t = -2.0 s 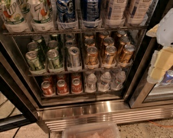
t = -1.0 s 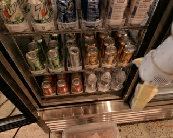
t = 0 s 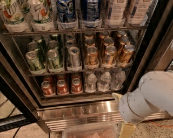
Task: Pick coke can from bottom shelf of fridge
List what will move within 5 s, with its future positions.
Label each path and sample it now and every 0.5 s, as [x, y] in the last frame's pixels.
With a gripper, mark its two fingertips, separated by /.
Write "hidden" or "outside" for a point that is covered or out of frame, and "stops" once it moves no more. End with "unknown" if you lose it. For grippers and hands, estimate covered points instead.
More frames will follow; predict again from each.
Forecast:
robot gripper with yellow fingers: [112, 94]/[121, 137] [110, 103]/[112, 137] [104, 104]/[100, 137] [97, 99]/[88, 136] [95, 96]/[84, 134] [93, 97]/[81, 130] [88, 99]/[77, 120] [86, 98]/[76, 114] [85, 99]/[74, 115] [84, 98]/[72, 113] [83, 95]/[70, 108]

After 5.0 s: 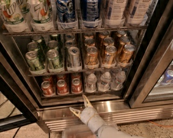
robot gripper with yellow fingers: [83, 95]/[70, 108] [83, 93]/[69, 104] [84, 91]/[70, 100] [84, 89]/[70, 96] [84, 87]/[71, 93] [84, 82]/[71, 87] stops

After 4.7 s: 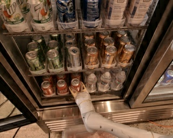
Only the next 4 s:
red coke can: [76, 85] [78, 87] [79, 88] [82, 91] [85, 96] [88, 99] [92, 99] [93, 100] [91, 103]
red coke can: [76, 77] [76, 78] [76, 80] [77, 83] [77, 86] stops
robot gripper with yellow fingers: [82, 82]/[69, 87] [84, 83]/[71, 88] [85, 83]/[73, 90] [89, 85]/[76, 93] [91, 91]/[79, 100] [93, 94]/[82, 104] [97, 94]/[86, 105] [98, 94]/[88, 107] [96, 97]/[87, 112]

